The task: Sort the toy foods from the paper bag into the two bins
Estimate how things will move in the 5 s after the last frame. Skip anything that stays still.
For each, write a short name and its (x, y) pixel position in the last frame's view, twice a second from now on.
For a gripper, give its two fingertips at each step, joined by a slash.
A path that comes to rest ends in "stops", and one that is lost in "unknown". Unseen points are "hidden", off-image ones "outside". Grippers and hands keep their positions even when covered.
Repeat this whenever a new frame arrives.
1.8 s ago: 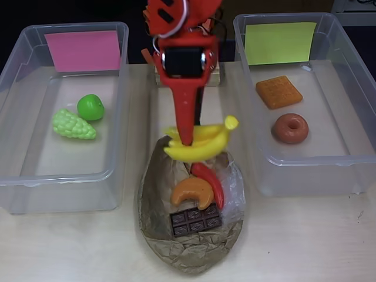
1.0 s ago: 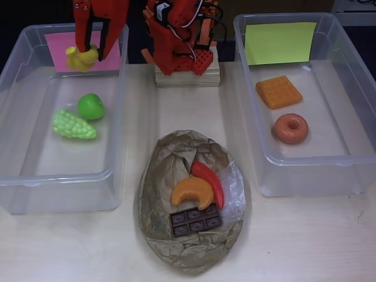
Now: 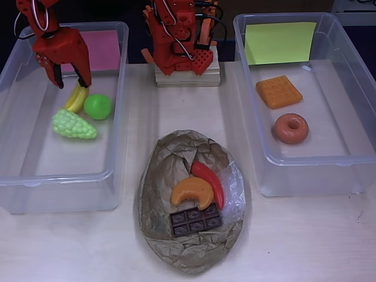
orange toy croissant: (193, 192) (193, 192) (193, 192) (193, 192) (193, 192) (191, 193) (191, 188) (215, 152) (252, 85) (286, 69) (308, 86)
gripper: (86, 82)/(67, 82) (56, 63)/(31, 59) (105, 91)/(90, 92) (205, 133)/(173, 162) (217, 166)/(210, 189) (197, 176)/(191, 199) (189, 188)/(186, 199) (211, 162)/(210, 172) (248, 83)/(247, 89) (293, 68)/(289, 75) (315, 84)/(310, 90)

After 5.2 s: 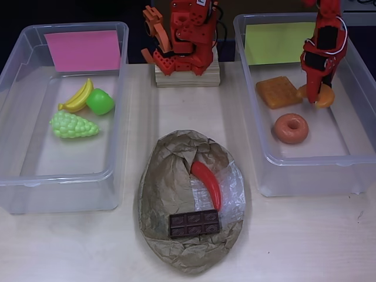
orange toy croissant: (316, 95) (316, 107) (308, 114) stops
gripper: (325, 92)/(319, 98) (327, 103)/(319, 111) (324, 103)/(308, 120) (327, 78)/(310, 98) (318, 83)/(312, 109) (230, 138)/(197, 160) (216, 164)/(181, 184) (217, 174)/(186, 191) (218, 181)/(191, 196) (212, 183)/(206, 187) (209, 177)/(205, 180)

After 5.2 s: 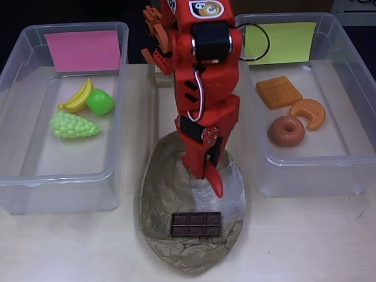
red toy chili pepper: (206, 172) (162, 164) (119, 156) (76, 147) (75, 159) stops
dark brown toy chocolate bar: (196, 224) (196, 224) (196, 224) (196, 224) (196, 224) (196, 224) (196, 224) (196, 224) (196, 222) (198, 217) (200, 211)
gripper: (211, 171)/(207, 174) (159, 126)/(153, 128) (75, 117)/(68, 118) (88, 145)/(75, 150) (95, 149)/(70, 162) (85, 124)/(55, 134) (131, 122)/(106, 130) (195, 178)/(190, 205) (202, 198)/(199, 228) (203, 210)/(200, 234) (207, 211)/(206, 215)

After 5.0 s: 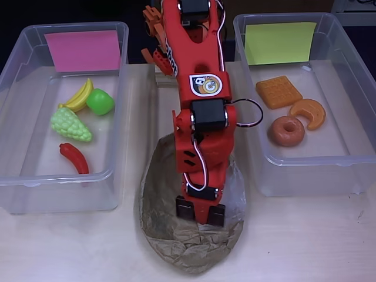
dark brown toy chocolate bar: (200, 211) (204, 152) (240, 93) (313, 41) (318, 55) (318, 75) (316, 79) (305, 85) stops
gripper: (207, 211)/(206, 215) (208, 172)/(207, 176) (253, 89)/(252, 91) (328, 43)/(325, 45) (321, 58)/(318, 60) (328, 74)/(323, 77) (329, 76)/(314, 84) (313, 74)/(292, 83) (284, 72)/(276, 76) (289, 84)/(289, 84) (247, 90)/(247, 90)

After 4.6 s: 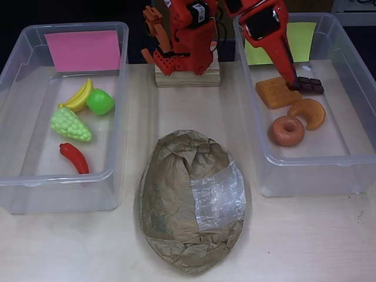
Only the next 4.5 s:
gripper: (292, 84)/(292, 84) (227, 95)/(227, 95) (182, 114)/(182, 114) (179, 122)/(179, 122) (188, 116)/(188, 116) stops

